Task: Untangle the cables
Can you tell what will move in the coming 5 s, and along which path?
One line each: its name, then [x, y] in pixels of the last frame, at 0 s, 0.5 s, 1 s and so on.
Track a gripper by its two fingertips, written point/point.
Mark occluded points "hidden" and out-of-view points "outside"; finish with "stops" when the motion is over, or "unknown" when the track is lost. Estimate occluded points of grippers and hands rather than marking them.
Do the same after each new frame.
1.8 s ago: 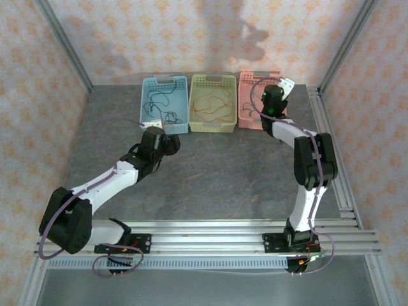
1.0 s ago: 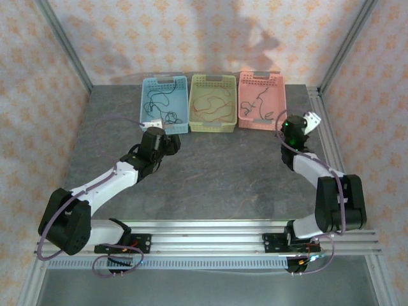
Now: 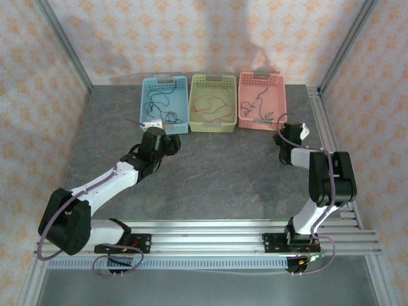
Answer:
thin black cable: [280, 136] hidden hidden hidden [227, 131] [212, 138] [208, 143] [207, 144] [205, 144] [205, 144] [198, 139]
robot's left gripper: [161, 139]/[175, 137] [161, 139]/[175, 137] [161, 140]/[175, 138] [161, 140]/[175, 138] [169, 141]/[183, 141] [187, 145]/[199, 146] [199, 146]/[205, 146] [195, 146]/[204, 144] [189, 141]/[200, 138] [195, 144]/[201, 142] [196, 141]/[196, 141]
robot's right gripper: [281, 135]/[288, 141] [280, 133]/[285, 138] [283, 137]/[283, 137] [256, 123]/[256, 123] [233, 132]/[233, 132] [212, 146]/[212, 146] [209, 148]/[209, 148] stops

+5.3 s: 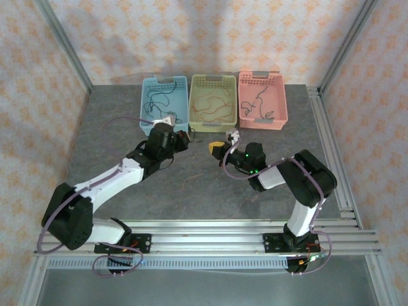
thin black cable: [194, 136] [179, 128] [189, 143] [195, 149] [201, 150] [200, 149] [195, 149] [200, 143] [198, 151] [195, 161] [194, 163]
robot's left gripper: [186, 135]/[186, 135] [169, 126]/[169, 126] [179, 141]/[179, 141] [187, 146]/[187, 146] [193, 148]/[193, 148] [190, 145]/[190, 145] [172, 146]/[172, 146] [172, 147]/[174, 147] [152, 150]/[170, 146] [164, 150]/[181, 150] [179, 150]/[193, 153]
robot's right gripper: [210, 145]/[210, 145] [213, 148]/[215, 146] [207, 154]/[213, 149] [203, 156]/[209, 150] [202, 156]/[207, 152] [206, 152]/[206, 152] [218, 143]/[218, 143] [220, 143]/[220, 143] [220, 146]/[220, 146] [213, 157]/[213, 157] [212, 158]/[212, 157]

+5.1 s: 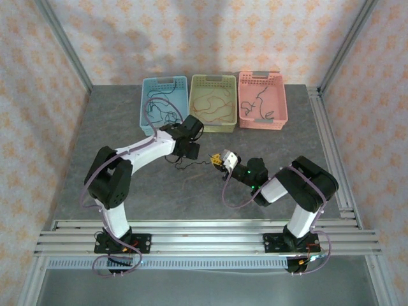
thin black cable: [194, 163] [194, 163] [193, 163] [178, 146] [171, 156] [168, 155] [171, 150] [170, 149] [169, 148] [168, 150] [168, 153]
robot's left gripper: [179, 150]/[192, 152] [178, 156]/[187, 158] [176, 155]/[176, 155] [148, 151]/[148, 151] [139, 150]/[139, 150] [132, 150]/[141, 141] [131, 153]/[140, 144] [130, 156]/[140, 147] [127, 160]/[137, 150] stops
robot's right gripper: [212, 158]/[212, 158] [212, 157]/[212, 157] [213, 157]/[213, 157] [223, 147]/[223, 147] [228, 143]/[228, 143] [229, 137]/[229, 137] [216, 128]/[220, 126] [196, 151]/[204, 147] [180, 150]/[188, 144] [183, 153]/[186, 150] [186, 156]/[186, 156]

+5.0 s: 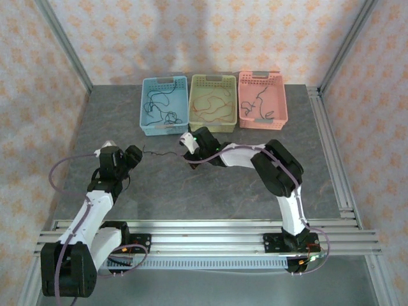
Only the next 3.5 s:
thin black cable: [168, 153] [164, 116] [161, 89] [162, 102] stops
robot's left gripper: [126, 160]/[136, 150] [122, 161]/[132, 150] [122, 161]/[132, 151] [119, 163]/[131, 151] [104, 154]/[126, 142] [116, 152]/[138, 148] [124, 143]/[146, 141] [124, 143]/[146, 141]
robot's right gripper: [186, 156]/[186, 156] [177, 121]/[177, 121] [171, 100]/[171, 100] [177, 114]/[188, 112] [255, 133]/[273, 134] [282, 152]/[299, 156] [283, 135]/[304, 143] [281, 138]/[302, 145]

